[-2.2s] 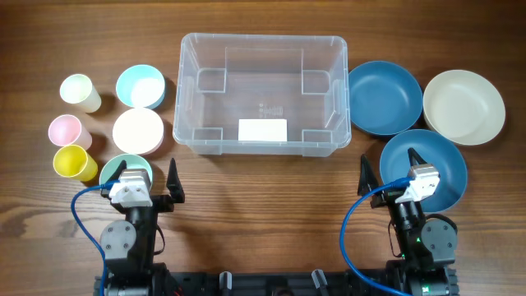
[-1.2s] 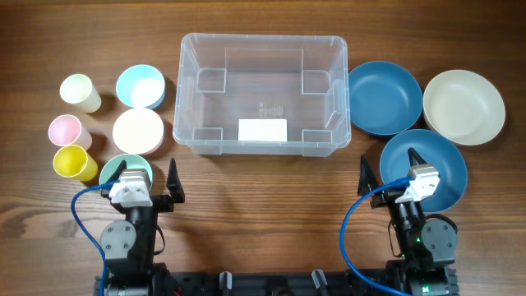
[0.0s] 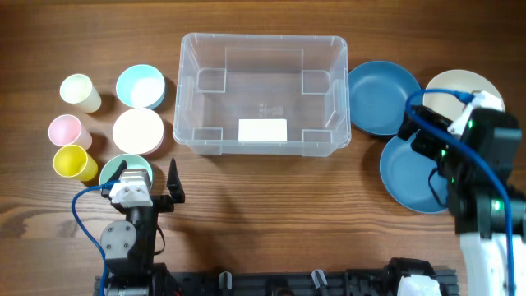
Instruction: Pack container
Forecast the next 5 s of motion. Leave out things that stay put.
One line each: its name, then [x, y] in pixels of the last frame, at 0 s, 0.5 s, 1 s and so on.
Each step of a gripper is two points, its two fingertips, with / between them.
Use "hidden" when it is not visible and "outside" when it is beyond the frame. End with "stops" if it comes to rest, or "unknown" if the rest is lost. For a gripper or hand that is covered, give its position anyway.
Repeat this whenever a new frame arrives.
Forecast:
dark blue plate: [423, 170] [423, 170] [423, 170] [423, 170] [415, 166] [377, 144] [331, 117] [285, 91] [279, 94] [282, 104] [282, 104]
robot's right gripper: [409, 110]/[450, 130] [451, 155]/[483, 191] [455, 178]/[474, 218] [435, 190]/[446, 212] [430, 200]/[430, 200] [463, 169]/[464, 169] [389, 70]/[390, 70] [322, 76]/[322, 76] [327, 90]/[328, 90] [322, 92]/[346, 87] [416, 93]/[442, 107]

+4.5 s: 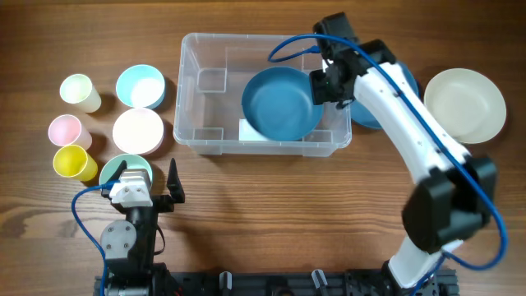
dark blue plate: [282, 104] [282, 104] [282, 104] [277, 104] [272, 104] [271, 104] [271, 104] hidden hidden hidden hidden
dark blue plate: [379, 92] [379, 92] [379, 92] [370, 98] [375, 88] [378, 59] [279, 94] [282, 101] stops
clear plastic bin: [262, 95] [262, 95] [262, 95] [255, 96] [249, 96] [248, 96] [248, 96] [258, 97] [263, 97] stops
robot's right gripper: [322, 92]/[346, 87] [416, 93]/[442, 107] [389, 113]/[414, 135] [387, 126]/[392, 132] [401, 120]/[401, 120] [422, 68]/[422, 68] [323, 84]/[324, 84] [310, 104]/[337, 100] [433, 88]/[477, 112] [487, 122]/[506, 160] [468, 123]/[481, 154]

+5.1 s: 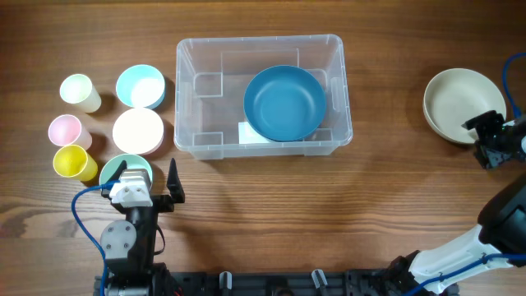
cream plate: [464, 105] [447, 100] [324, 70] [279, 84] [282, 101] stops
robot's left gripper: [124, 162]/[170, 160] [124, 162]/[170, 160] [124, 162]/[170, 160] [124, 162]/[170, 160] [124, 162]/[170, 160] [124, 162]/[170, 160] [163, 151]/[204, 169] [104, 171]/[147, 156] [102, 207]/[124, 167] [117, 211]/[134, 175] [122, 206]/[132, 183]
robot's right gripper: [465, 128]/[476, 152] [465, 134]/[465, 134] [372, 35]/[372, 35] [315, 82]/[329, 81] [402, 51]/[452, 66] [453, 61]/[498, 87] stops

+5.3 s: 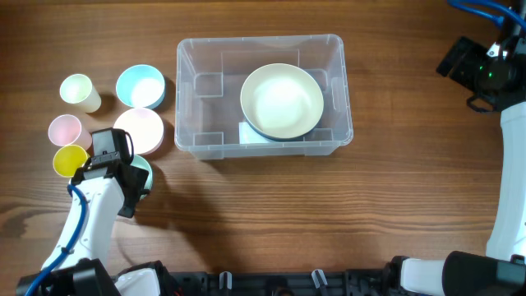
mint green bowl: [127, 175] [127, 175] [132, 171] [136, 152] [161, 110] [184, 100] [208, 89] [219, 85] stops
pale pink bowl: [138, 131] [138, 131] [141, 125] [141, 125] [141, 125] [141, 125] [141, 125] [141, 125] [141, 125] [143, 126] [148, 125]
robot's left gripper: [123, 206]/[133, 183] [122, 206]/[131, 185] [126, 204]/[126, 204] [115, 169]/[115, 169] [144, 101]/[144, 101] [196, 69]/[196, 69] [199, 73]/[200, 73] [187, 76]/[201, 72] [117, 154]/[144, 120] [132, 163]/[146, 134] [144, 152]/[144, 152]

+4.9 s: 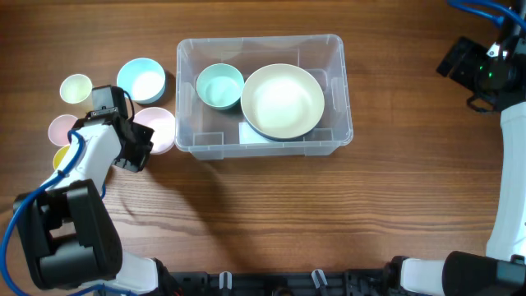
pale pink bowl: [152, 131] [132, 84] [173, 67] [233, 71] [219, 84] stops
light blue bowl: [141, 80] [141, 80] hidden [141, 80] [141, 80] hidden [141, 80] [141, 80] [134, 65] [126, 45] [153, 33]
robot's left gripper: [144, 153]/[144, 152] [109, 104]/[109, 104] [195, 66]/[195, 66] [211, 80]/[211, 80] [192, 83]/[208, 76] [134, 71]/[178, 49] [125, 113]/[138, 75] [146, 113]/[155, 86] [149, 104]/[152, 96] [144, 96]/[144, 96] [158, 49]/[159, 49]

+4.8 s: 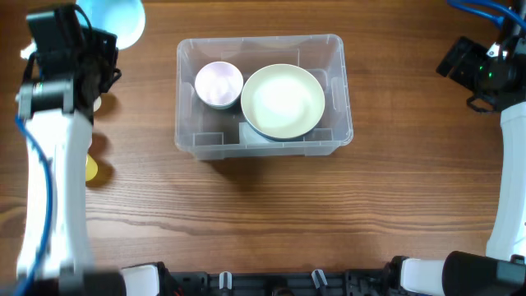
light blue bowl: [110, 17] [218, 57] [219, 81] stops
yellow cup: [75, 163] [75, 163] [75, 163] hidden [75, 163] [75, 163] [75, 163] [78, 164] [98, 131] [110, 111] hidden
robot's left gripper: [107, 42]/[107, 42] [197, 75]/[197, 75] [191, 92]/[213, 77] [109, 132]/[147, 105] [58, 166]/[99, 135] [65, 167]/[102, 141] [74, 165]/[109, 144] [93, 158]/[97, 155] [97, 146]/[97, 146] [167, 89]/[167, 89] [233, 103]/[233, 103]

